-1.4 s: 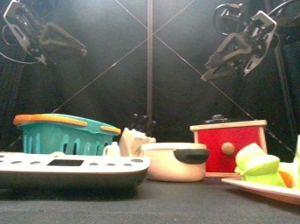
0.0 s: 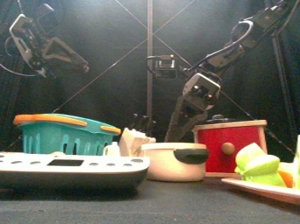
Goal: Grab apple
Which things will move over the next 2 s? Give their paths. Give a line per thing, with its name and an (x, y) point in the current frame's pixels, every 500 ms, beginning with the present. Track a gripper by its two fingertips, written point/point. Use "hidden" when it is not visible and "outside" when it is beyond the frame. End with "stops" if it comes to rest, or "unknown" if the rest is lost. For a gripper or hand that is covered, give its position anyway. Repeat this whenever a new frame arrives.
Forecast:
cream pot with black handle: (174, 162) (174, 162) (179, 162) stops
right gripper: (165, 151)/(165, 147) (165, 158)/(166, 152) (167, 160)/(167, 155) (167, 143)/(168, 139) (168, 137)/(169, 133)

